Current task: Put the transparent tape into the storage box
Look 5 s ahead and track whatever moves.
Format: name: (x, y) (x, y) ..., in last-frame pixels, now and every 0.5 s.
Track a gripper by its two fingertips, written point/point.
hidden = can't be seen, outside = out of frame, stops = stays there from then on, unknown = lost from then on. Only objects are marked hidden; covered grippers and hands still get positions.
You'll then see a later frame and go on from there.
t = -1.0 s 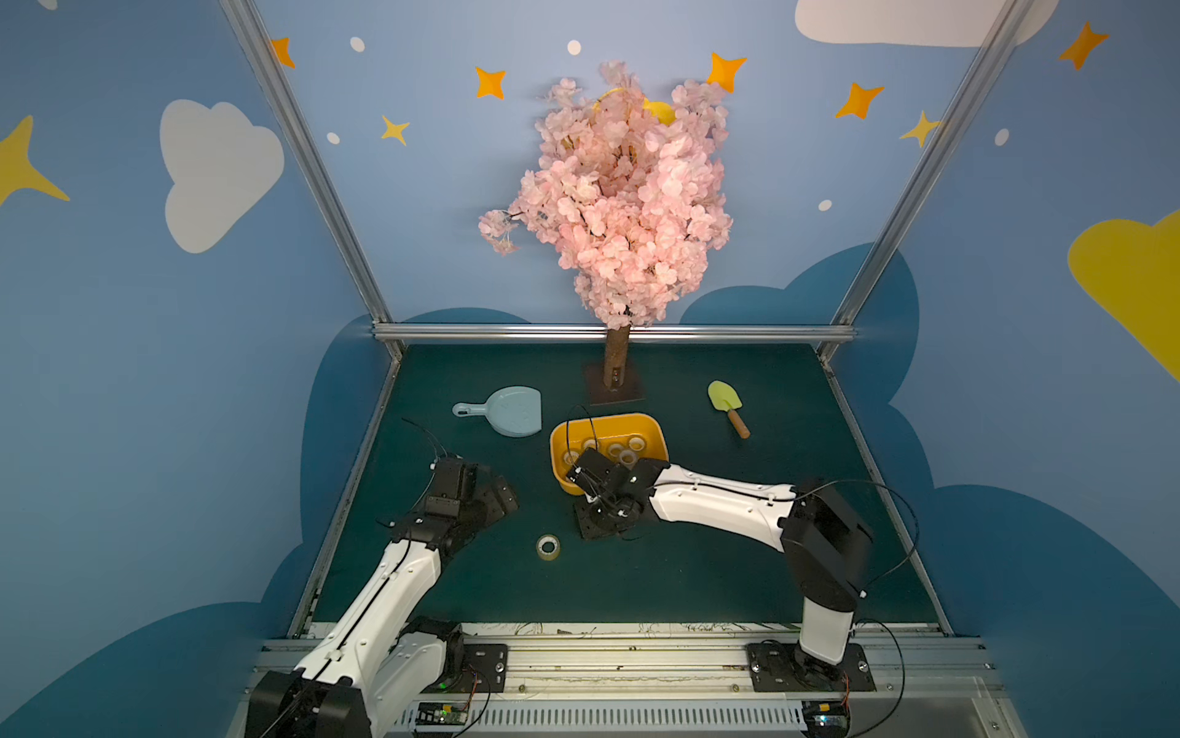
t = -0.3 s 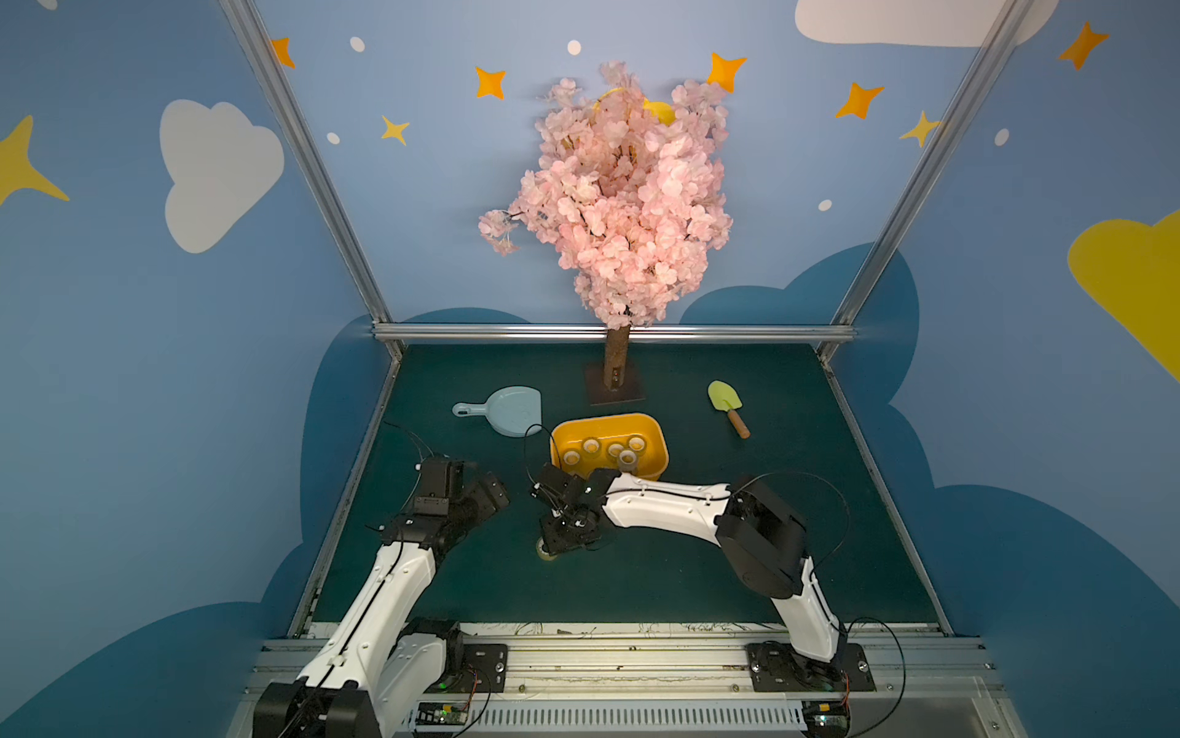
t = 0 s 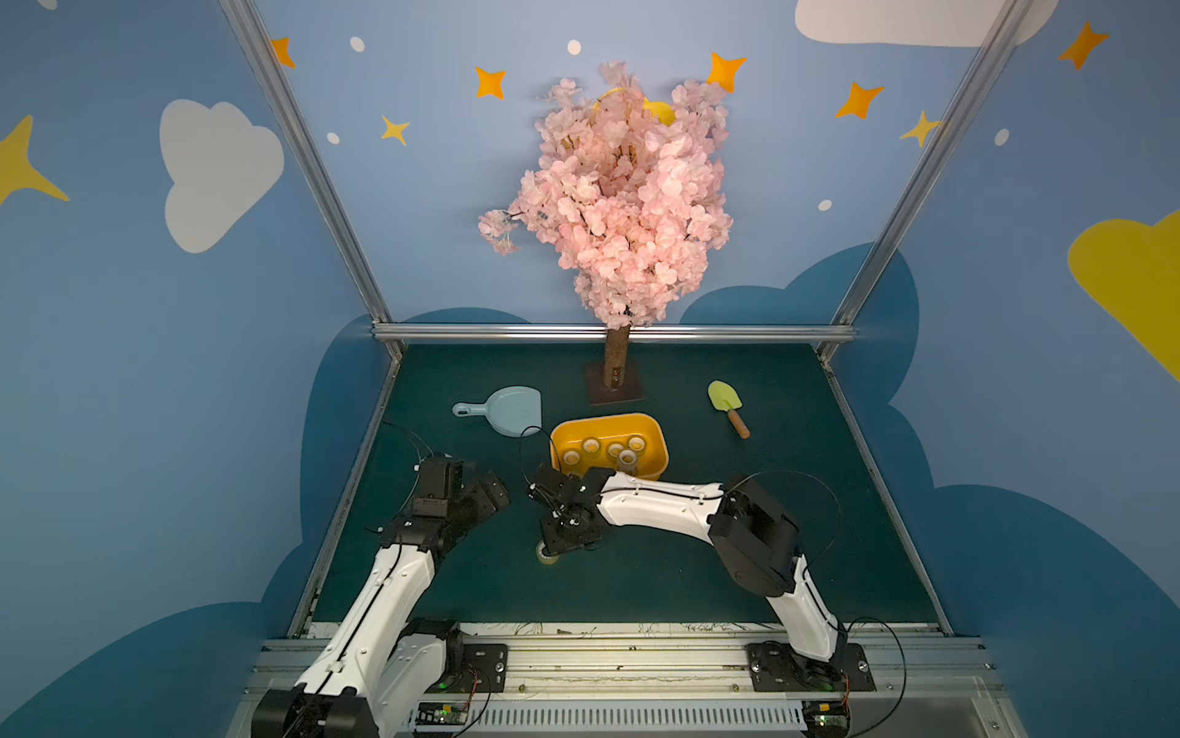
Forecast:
transparent tape roll: (548, 552) (567, 549) (592, 527) (607, 466) hidden (577, 445) stops
left gripper: (433, 493)/(455, 491) (434, 490)/(456, 488) (439, 486)/(461, 484) (442, 480)/(464, 478) (446, 476)/(468, 474) (446, 474)/(468, 472) (440, 466)/(461, 465) (428, 455)/(447, 453) (429, 444)/(447, 442) (433, 437)/(452, 434) (441, 432)/(459, 430)
right gripper: (551, 555)/(548, 542) (570, 553)/(566, 540) (596, 534)/(594, 518) (609, 471)/(608, 456) (593, 456)/(591, 442) (581, 448)/(583, 434) (582, 441)/(587, 423) (648, 411)/(653, 394) (729, 419)/(741, 412) (789, 430)/(808, 430) (793, 428)/(811, 430)

